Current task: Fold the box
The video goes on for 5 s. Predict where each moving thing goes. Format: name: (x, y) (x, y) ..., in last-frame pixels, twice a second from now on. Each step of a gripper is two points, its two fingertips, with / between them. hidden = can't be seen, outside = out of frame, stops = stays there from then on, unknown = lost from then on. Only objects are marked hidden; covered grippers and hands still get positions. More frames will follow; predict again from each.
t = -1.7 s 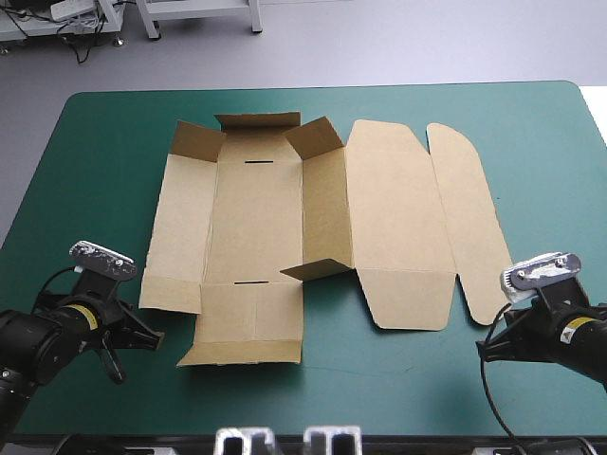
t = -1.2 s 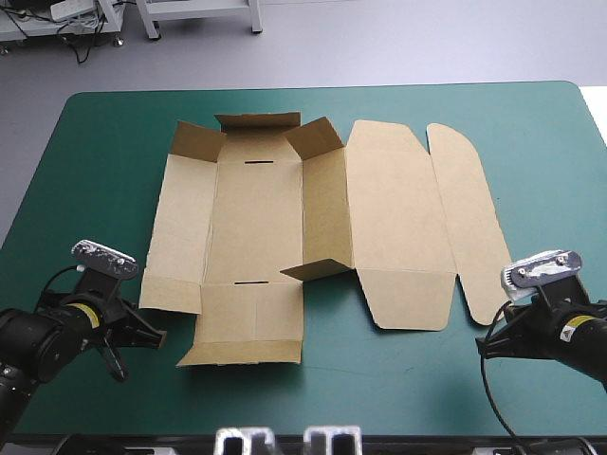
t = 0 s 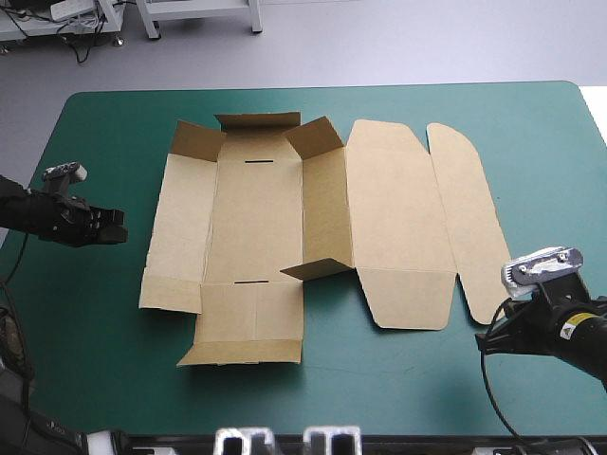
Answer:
brown cardboard box: (325, 233) (325, 233) (326, 233) (335, 236) (350, 230) (360, 220) (338, 249) (321, 265) (328, 250) (329, 259) (331, 260)
left gripper: (126, 233)/(121, 239) (160, 243)/(150, 250) (183, 245)/(176, 249) (197, 242)/(194, 245) (208, 214)/(205, 218) (221, 164)/(217, 167) (255, 140)/(253, 139) (276, 133)/(274, 130) (272, 133)/(271, 129) (279, 146)/(278, 142) (282, 149)/(281, 145)
right gripper: (503, 308)/(508, 304) (499, 307)/(505, 303) (499, 310)/(505, 306) (500, 313)/(506, 309) (500, 313)/(506, 309) (496, 305)/(501, 301) (497, 266)/(503, 262) (491, 208)/(497, 204) (475, 157)/(481, 153) (466, 119)/(471, 115) (448, 88)/(453, 84)

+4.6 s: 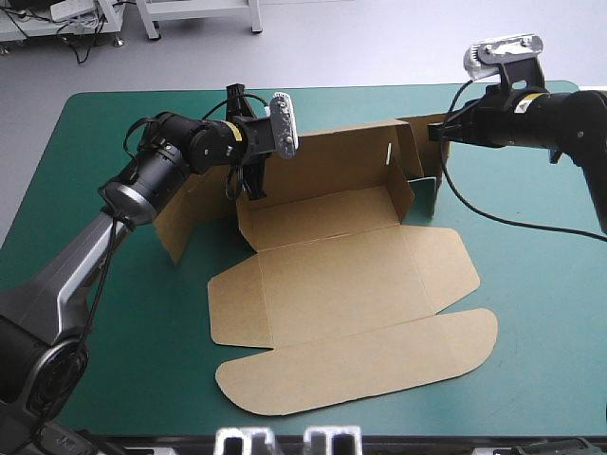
brown cardboard box: (329, 261) (332, 260) (334, 261) (334, 262) (333, 263) (332, 264) (333, 264) (333, 264) (337, 266) (343, 271) (352, 283)
left gripper: (281, 148)/(280, 144) (283, 149)/(282, 145) (286, 151)/(285, 147) (289, 153)/(288, 149) (290, 153)/(289, 149) (290, 155)/(289, 151) (291, 157)/(290, 153) (290, 157)/(289, 153) (297, 160)/(297, 155) (306, 189)/(305, 164) (315, 211)/(312, 172)
right gripper: (464, 112)/(469, 108) (445, 90)/(450, 87) (429, 105)/(433, 101) (417, 120)/(420, 117) (414, 157)/(416, 152) (414, 208)/(415, 187) (400, 207)/(428, 183) (387, 195)/(426, 176) (393, 181)/(421, 169) (406, 173)/(420, 167) (410, 176)/(417, 170)

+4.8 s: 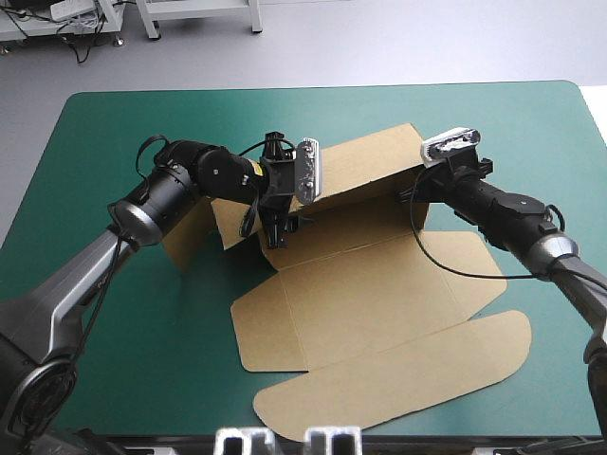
brown cardboard box: (349, 280) (355, 288) (362, 299) (382, 298) (386, 304) (398, 314) (403, 319) (402, 319) (384, 287) (360, 239) (373, 227)
left gripper: (313, 221)/(309, 172) (318, 199)/(316, 173) (190, 142)/(170, 123) (51, 159)/(32, 155) (62, 163)/(51, 160) (71, 171)/(65, 168) (76, 174)/(71, 172) (82, 174)/(77, 172) (83, 169)/(79, 167) (135, 176)/(132, 174) (231, 180)/(231, 175)
right gripper: (413, 174)/(420, 169) (406, 177)/(414, 172) (417, 182)/(424, 176) (455, 169)/(464, 165) (437, 172)/(446, 168) (424, 161)/(444, 153) (420, 193)/(447, 178) (425, 231)/(449, 215) (438, 204)/(450, 197) (450, 154)/(459, 151) (456, 143)/(464, 140)

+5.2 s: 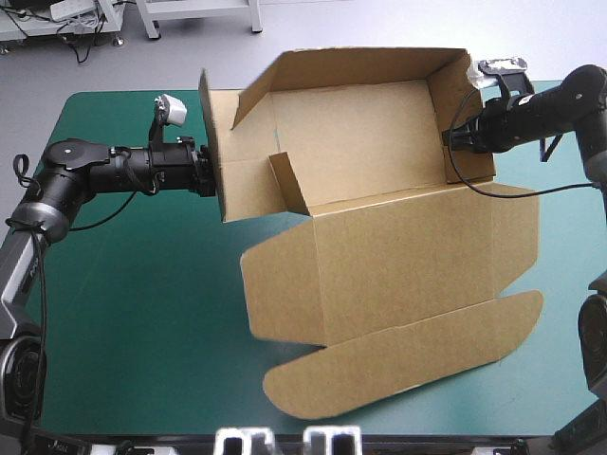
brown cardboard box: (379, 224) (368, 222) (353, 222) (337, 222) (322, 223) (334, 261) (340, 285) (333, 288) stops
left gripper: (252, 175)/(252, 171) (260, 153)/(259, 146) (254, 151)/(249, 145) (248, 149)/(239, 146) (242, 147)/(229, 146) (255, 177)/(245, 176) (262, 197)/(254, 196) (259, 200)/(250, 199) (263, 207)/(245, 203) (270, 193)/(240, 186) (254, 111)/(223, 115)
right gripper: (456, 140)/(465, 137) (425, 137)/(433, 134) (413, 139)/(422, 136) (402, 141)/(411, 139) (391, 143)/(400, 142) (402, 182)/(411, 181) (407, 207)/(417, 206) (402, 211)/(413, 210) (396, 211)/(419, 210) (392, 207)/(430, 205) (397, 179)/(442, 171)

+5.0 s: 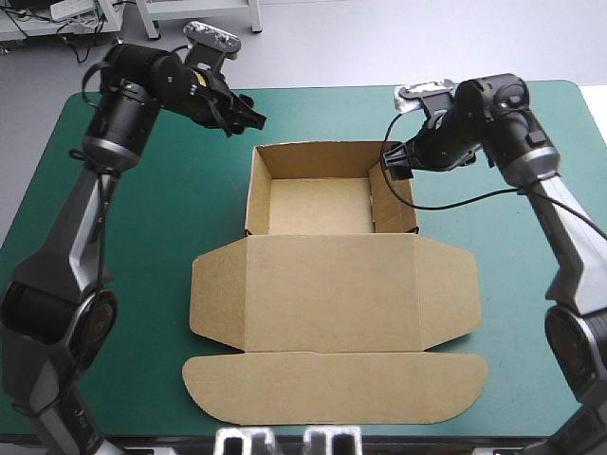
brown cardboard box: (335, 289) (335, 289) (336, 288) (384, 262) (475, 238) (528, 240) (535, 245) stops
left gripper: (250, 103)/(221, 109) (133, 220)/(114, 212) (125, 287)/(119, 283) (124, 288)/(119, 284) (122, 288)/(116, 284) (120, 287)/(114, 283) (121, 287)/(115, 283) (124, 287)/(118, 283) (131, 288)/(125, 284) (144, 293)/(138, 289) (151, 297)/(145, 292)
right gripper: (397, 176)/(442, 168) (404, 177)/(446, 164) (383, 204)/(423, 199) (427, 167)/(445, 164) (547, 150)/(551, 150) outside outside outside (517, 127)/(553, 127) (502, 251)/(530, 247) (518, 310)/(536, 305)

